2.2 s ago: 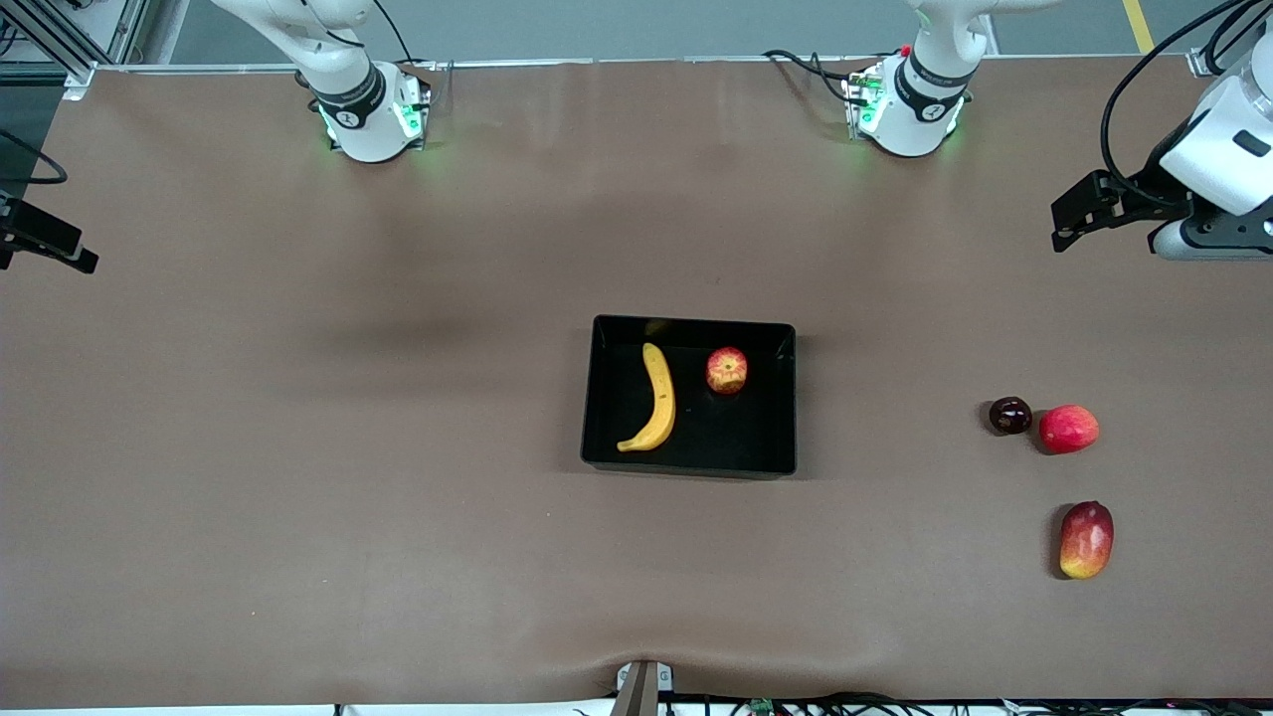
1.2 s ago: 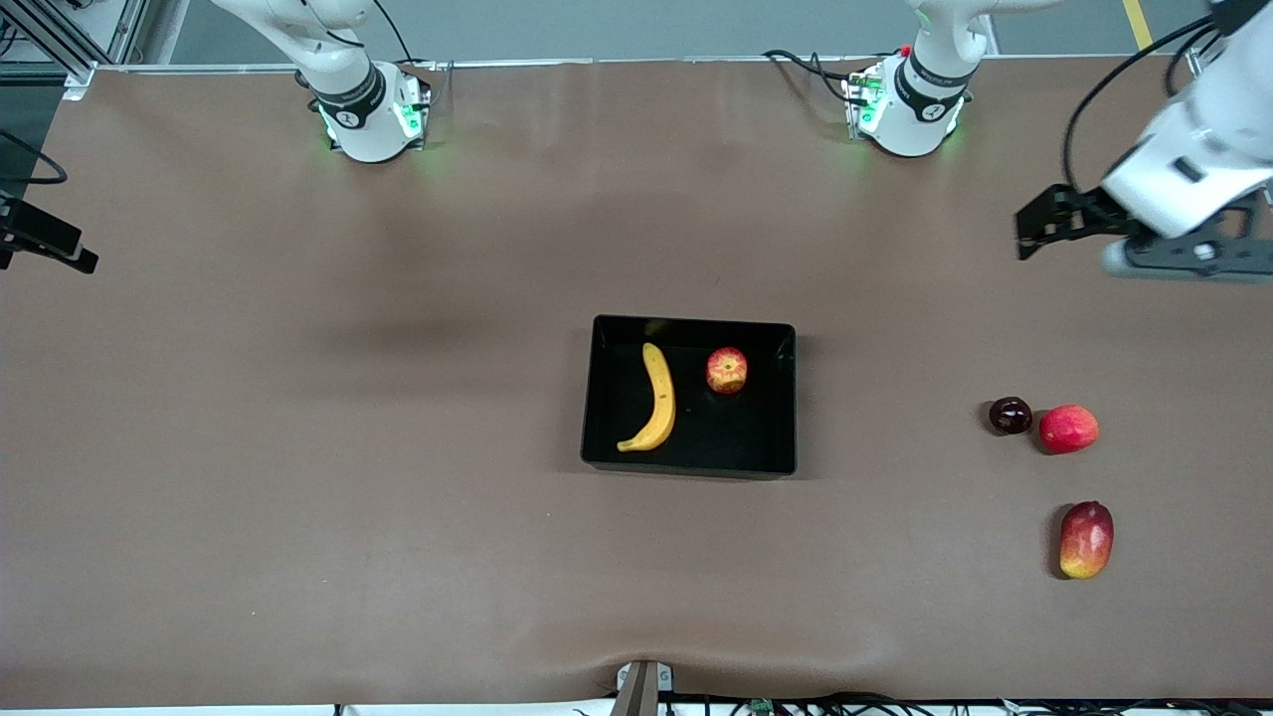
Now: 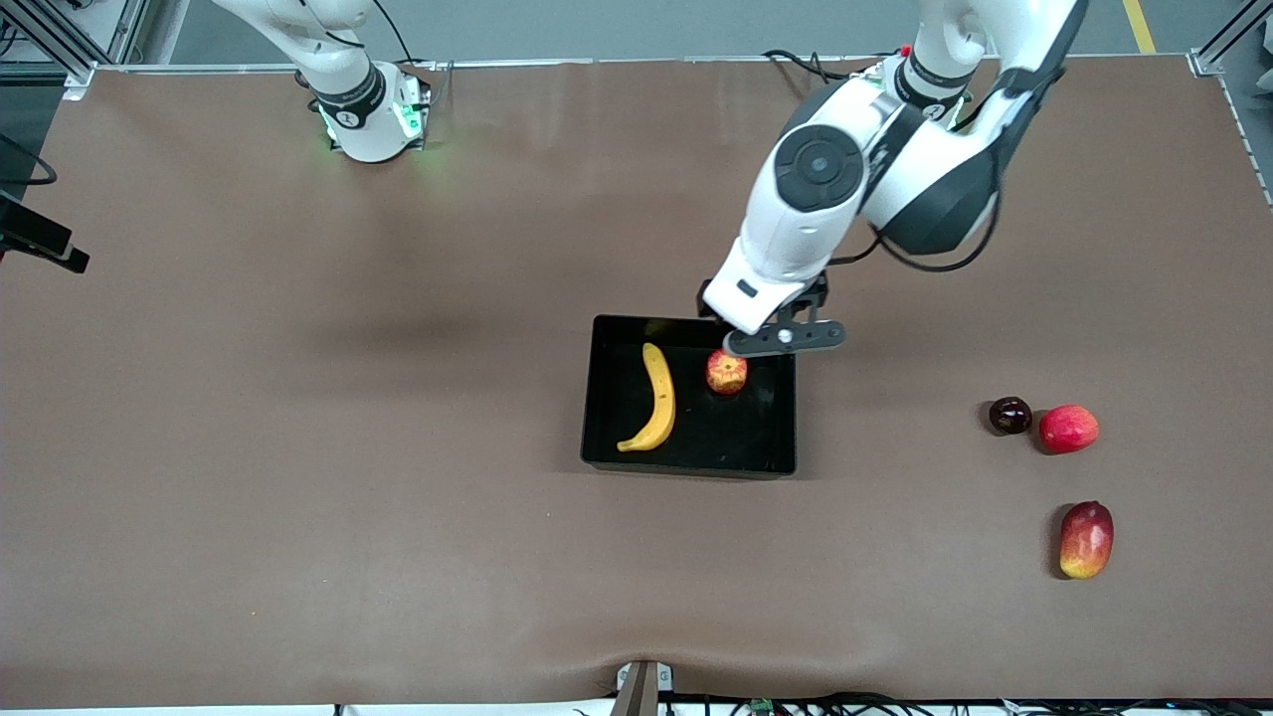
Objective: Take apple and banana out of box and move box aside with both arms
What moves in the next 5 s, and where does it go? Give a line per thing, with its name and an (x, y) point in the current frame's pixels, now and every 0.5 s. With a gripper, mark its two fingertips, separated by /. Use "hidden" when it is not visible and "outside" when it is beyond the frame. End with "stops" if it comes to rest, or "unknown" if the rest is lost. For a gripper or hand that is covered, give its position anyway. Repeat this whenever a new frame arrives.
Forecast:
red-yellow apple: (728, 370) (728, 370) (728, 370) hidden hidden (818, 398) (912, 429) (984, 459) (1010, 482) (1030, 495) (1032, 495)
robot's left gripper: (719, 317)/(784, 312) (678, 343)/(737, 334) (695, 373)/(749, 363) (698, 375)/(747, 366) (714, 383)/(751, 376) (762, 396)/(806, 387) (897, 432)/(943, 426) (967, 457)/(1010, 455) (999, 485)/(1042, 483) (1010, 498)/(1054, 496) (1024, 510)/(1087, 506)
robot's right gripper: (4, 260)/(83, 265) (4, 260)/(83, 265) (5, 262)/(84, 267) (9, 263)/(88, 267) (11, 263)/(89, 267) (13, 257)/(92, 261) (19, 262)/(97, 265) (29, 280)/(105, 283) stops

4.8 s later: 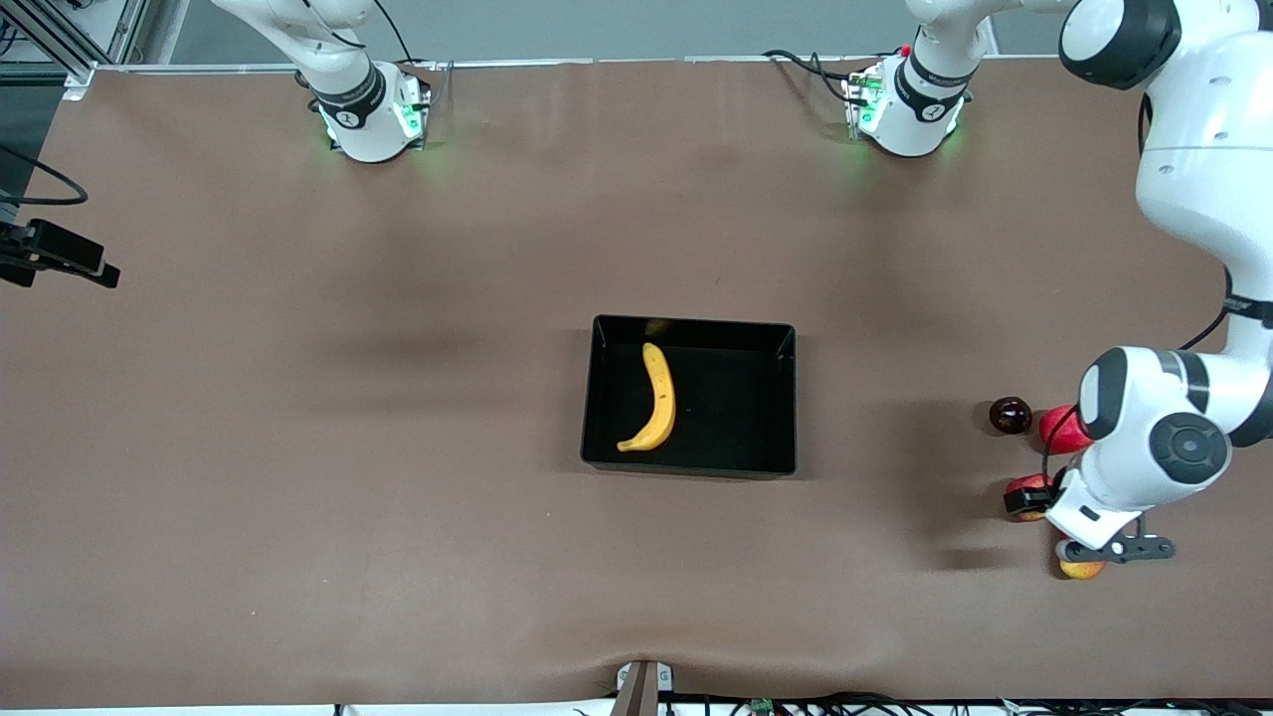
yellow banana: (656, 400) (656, 400) (656, 400) (656, 399) (656, 398) (682, 408) (742, 432) (802, 455) (857, 464) (913, 472) (961, 479)
robot's left gripper: (1017, 508)/(1077, 504) (959, 492)/(1022, 492) (774, 426)/(835, 422) (662, 383)/(716, 383) (649, 393)/(689, 395) (658, 398)/(677, 399) (670, 416)/(691, 416) (800, 454)/(824, 453) (918, 465)/(940, 464) (946, 476)/(967, 475) (956, 481)/(990, 478)
robot's right gripper: (35, 279)/(114, 279) (32, 279)/(110, 280) (31, 278)/(109, 280) (24, 278)/(102, 280) (19, 283)/(96, 287) (24, 313)/(97, 316) (60, 327)/(130, 323) (177, 368)/(239, 354) (300, 384)/(362, 366) (440, 407)/(498, 390) (489, 404)/(546, 393)

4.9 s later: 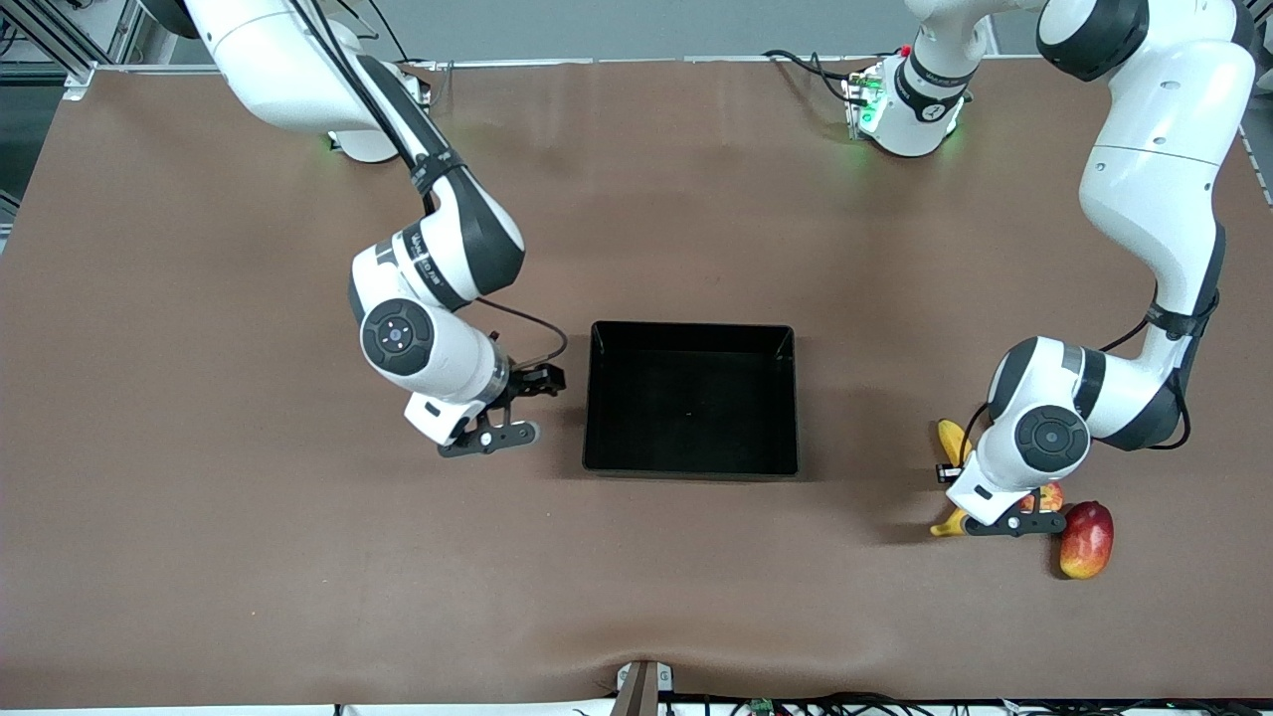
black box: (692, 400) (692, 400) (692, 400) (692, 400) (672, 408) (573, 422) (438, 430) (339, 411) (299, 396) (276, 388) (276, 388)
robot's left gripper: (958, 480)/(986, 477) (962, 488)/(1026, 482) (1030, 472)/(1110, 462) (1067, 405)/(1159, 398) (1076, 333)/(1172, 329) (1077, 292)/(1169, 290) (1059, 270)/(1148, 269) (1048, 263)/(1134, 262) (1048, 263)/(1133, 262) (1061, 268)/(1145, 265) (1077, 273)/(1163, 269)
robot's right gripper: (496, 401)/(553, 390) (523, 400)/(577, 395) (570, 393)/(615, 391) (590, 394)/(596, 394) (572, 395)/(575, 395) (469, 412)/(472, 412) (324, 426)/(327, 426) (216, 415)/(219, 415) (180, 395)/(182, 395) (178, 379)/(193, 377) (119, 398)/(166, 390)

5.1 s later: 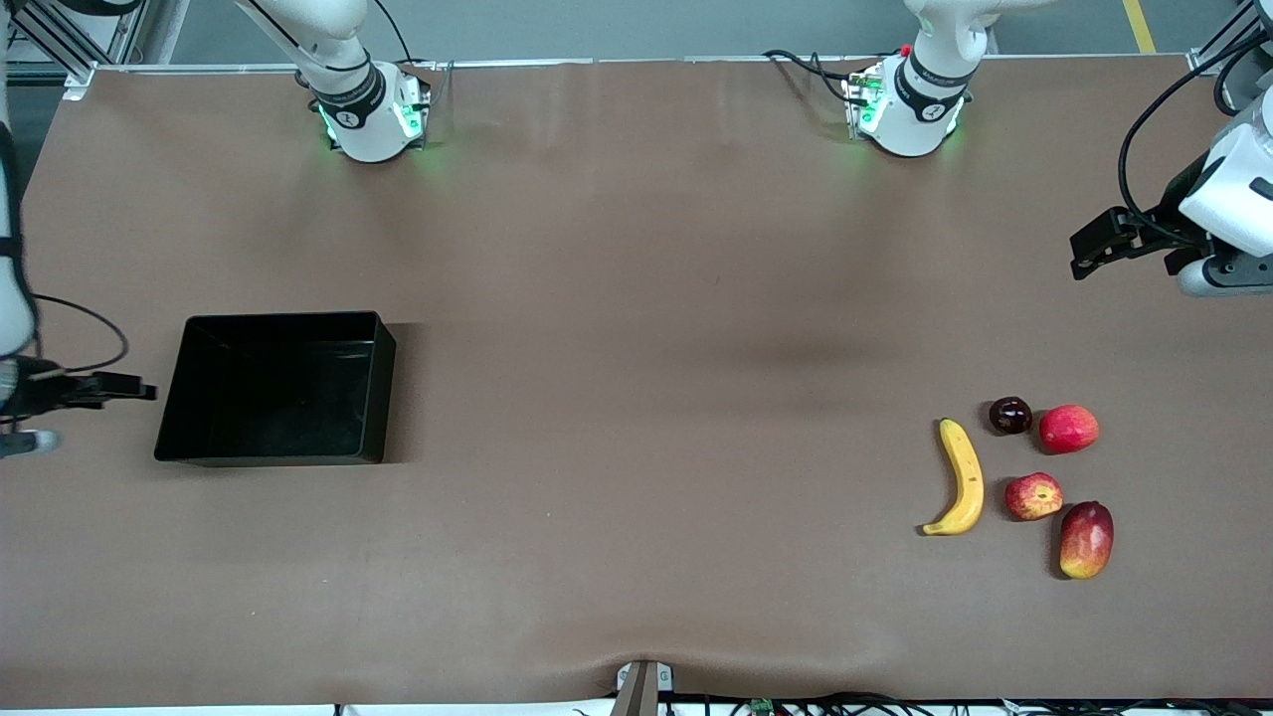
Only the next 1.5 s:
robot's right gripper: (103, 401)/(152, 393) (17, 428)/(83, 411) (81, 414)/(153, 409) (58, 300)/(139, 303)

